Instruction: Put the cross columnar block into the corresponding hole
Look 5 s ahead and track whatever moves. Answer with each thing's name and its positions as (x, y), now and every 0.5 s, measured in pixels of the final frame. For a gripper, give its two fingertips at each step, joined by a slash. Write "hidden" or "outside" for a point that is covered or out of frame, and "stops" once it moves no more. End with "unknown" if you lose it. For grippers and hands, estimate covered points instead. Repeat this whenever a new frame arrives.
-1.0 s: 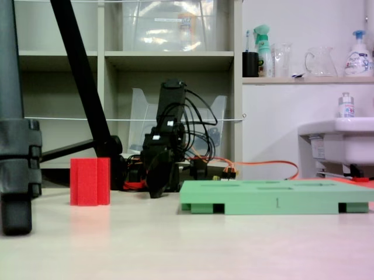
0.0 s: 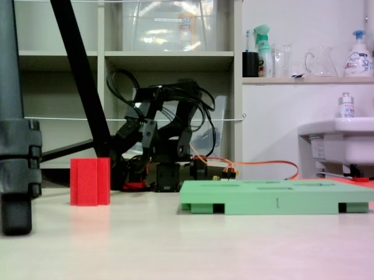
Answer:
red cross-shaped block: (90, 181) (90, 181) (90, 181) (90, 181) (87, 181) (102, 176) (168, 144) (266, 135) (314, 147) (315, 156) (314, 165)
gripper: (114, 169)/(131, 173) (83, 120)/(114, 126) (81, 151)/(120, 154) (68, 166)/(108, 170) (62, 183)/(101, 185) (90, 168)/(122, 169) (145, 124)/(175, 122) (253, 131)/(283, 123) (295, 150)/(325, 140) (295, 156)/(326, 145) (293, 157)/(325, 147)

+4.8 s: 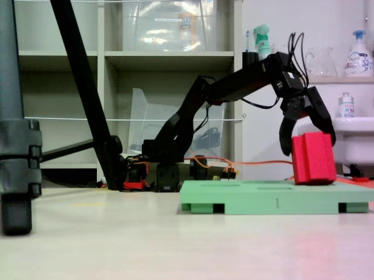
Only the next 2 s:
red cross-shaped block: (314, 159) (314, 174) (315, 179) stops
gripper: (293, 156)/(325, 146) (295, 175)/(327, 167) (289, 176)/(327, 166) (227, 26)/(245, 43) (180, 59)/(187, 86)

